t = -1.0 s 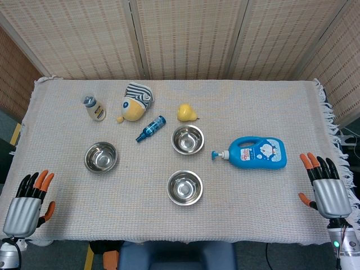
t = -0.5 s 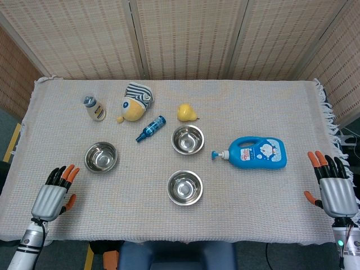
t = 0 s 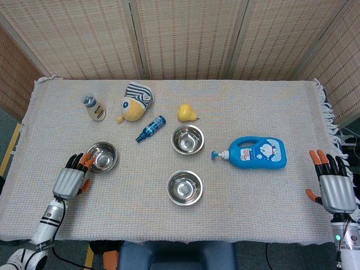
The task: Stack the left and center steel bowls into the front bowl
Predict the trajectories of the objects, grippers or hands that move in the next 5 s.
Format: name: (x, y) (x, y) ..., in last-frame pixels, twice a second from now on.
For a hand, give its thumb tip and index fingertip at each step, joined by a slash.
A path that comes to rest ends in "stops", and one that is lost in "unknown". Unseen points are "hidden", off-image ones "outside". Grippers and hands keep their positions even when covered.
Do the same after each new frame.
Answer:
steel bowl: (101, 157) (102, 157) (133, 164) (188, 186) (184, 184) stops
steel bowl: (187, 140) (187, 140) (187, 140) (187, 140) (187, 140) (187, 140) (187, 140) (187, 140) (186, 139) (182, 139) (179, 152)
left robot hand: (88, 180)/(94, 159) (98, 168)/(103, 165) (123, 178)/(125, 172) (175, 197)/(180, 192) (172, 195)/(177, 188) (164, 199)/(179, 181) (119, 191)/(132, 167) (87, 187)/(94, 161) (73, 184)/(78, 157) (65, 183)/(69, 156) (69, 185)/(73, 157)
right robot hand: (307, 190)/(311, 151) (309, 188)/(313, 150) (304, 191)/(309, 151) (310, 192)/(319, 151) (309, 192)/(317, 151) (299, 185)/(301, 145) (260, 173)/(248, 137) (220, 164)/(208, 143) (198, 157)/(191, 140) (188, 153)/(184, 141) (190, 167)/(185, 157)

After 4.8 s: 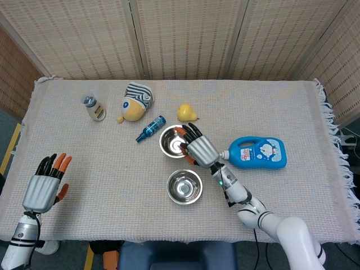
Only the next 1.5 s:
steel bowl: (176, 141) (185, 169) (185, 183) (184, 186)
left robot hand: (67, 184)/(71, 157) (72, 185)/(77, 158) (71, 187)/(76, 160) (56, 200)/(57, 171)
right robot hand: (186, 156)/(181, 146) (197, 184)/(191, 174) (203, 195)/(185, 172) (254, 189)/(245, 155)

